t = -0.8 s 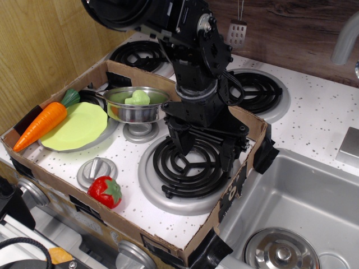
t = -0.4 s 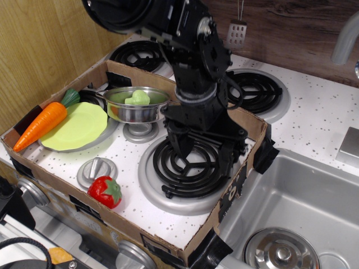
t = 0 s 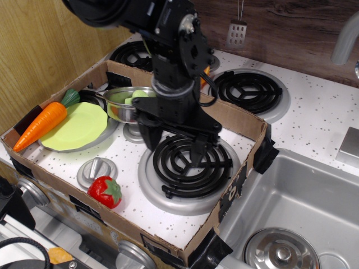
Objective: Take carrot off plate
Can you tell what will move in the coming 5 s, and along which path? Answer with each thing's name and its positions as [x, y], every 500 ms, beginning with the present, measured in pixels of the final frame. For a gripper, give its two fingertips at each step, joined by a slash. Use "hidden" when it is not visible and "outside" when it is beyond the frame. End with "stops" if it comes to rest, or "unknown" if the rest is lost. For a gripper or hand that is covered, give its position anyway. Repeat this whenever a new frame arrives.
orange toy carrot: [47, 119] [47, 119] [47, 119] [47, 119] [49, 120] [51, 120] [52, 119] [47, 113] [50, 92] [99, 101] [154, 108]
light green plate: [73, 127] [73, 127] [73, 127] [73, 127] [73, 128] [72, 130] [71, 130] [71, 131] [65, 140] [59, 146] [59, 146]
black robot gripper: [152, 150]/[196, 165] [112, 125]/[151, 141] [73, 109]/[106, 124] [48, 113]/[78, 128] [46, 116]/[75, 132] [47, 116]/[76, 132] [47, 117]/[72, 130] [43, 111]/[63, 122] [45, 92]/[69, 102] [89, 104]/[118, 111] [138, 113]/[172, 117]

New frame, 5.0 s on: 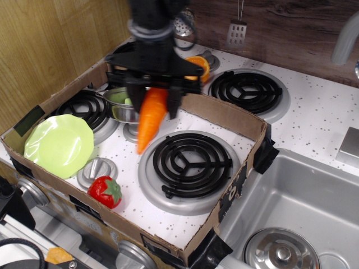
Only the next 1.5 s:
orange toy carrot: [154, 108] [181, 122] [208, 136] [213, 139]
black robot gripper: [138, 113]/[172, 117] [165, 127]/[198, 130] [192, 142]/[224, 143] [197, 146]/[228, 147]

